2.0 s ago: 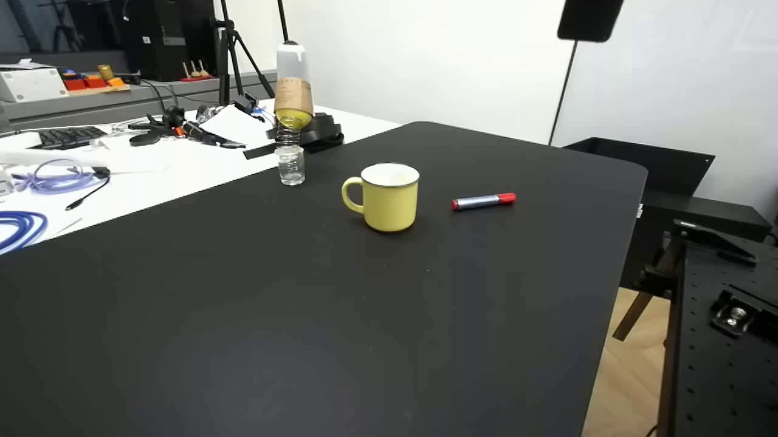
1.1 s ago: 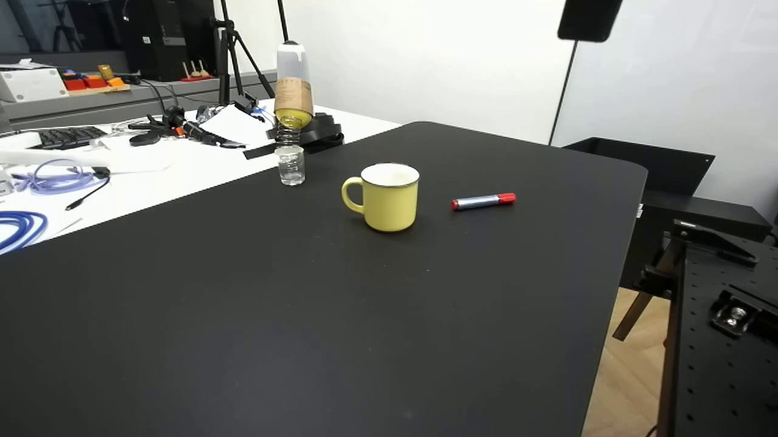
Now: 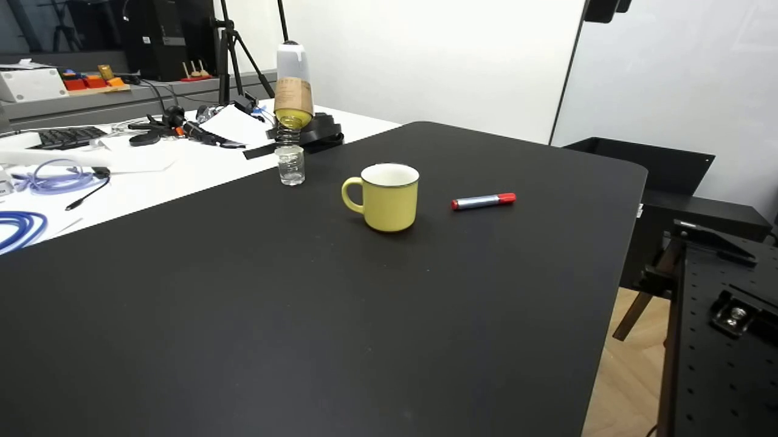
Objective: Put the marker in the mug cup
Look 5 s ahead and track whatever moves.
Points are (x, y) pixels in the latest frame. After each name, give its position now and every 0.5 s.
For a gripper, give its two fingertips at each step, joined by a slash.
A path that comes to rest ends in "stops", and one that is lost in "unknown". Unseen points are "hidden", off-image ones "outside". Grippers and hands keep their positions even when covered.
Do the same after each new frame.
gripper: (613, 9)/(597, 19) outside/(598, 1) (599, 34)/(603, 33) (549, 52)/(551, 59) (525, 59)/(525, 71) (474, 98)/(470, 117) (445, 145)/(445, 162) (459, 160)/(465, 177) (459, 173)/(468, 190) (464, 189)/(476, 207) (472, 198)/(482, 211)

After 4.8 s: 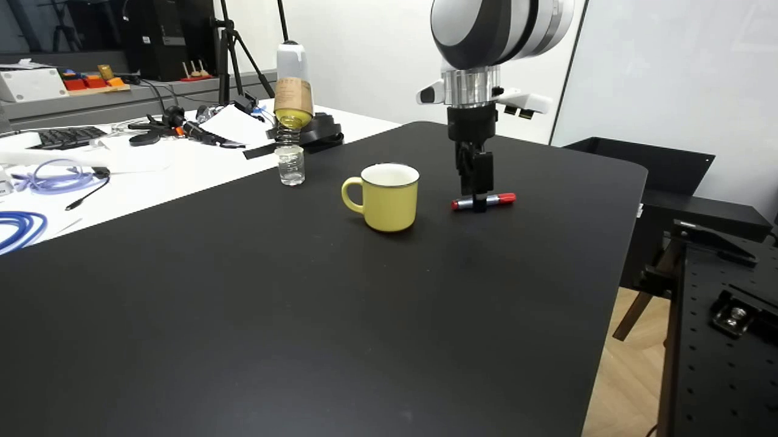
red-capped marker: (484, 202) (489, 205) (493, 202) (480, 172) (456, 152) (431, 136) (421, 132) (435, 133) (452, 125) (442, 126) (420, 136)
gripper: (468, 195)/(480, 211) (480, 201)/(486, 209) (487, 202)/(490, 206) (472, 174)/(476, 179) (441, 126)/(445, 131) (415, 118)/(416, 122) (415, 137)/(415, 137) (419, 140)/(419, 140) (450, 130)/(449, 131) (436, 131)/(434, 131) (413, 145)/(411, 146)

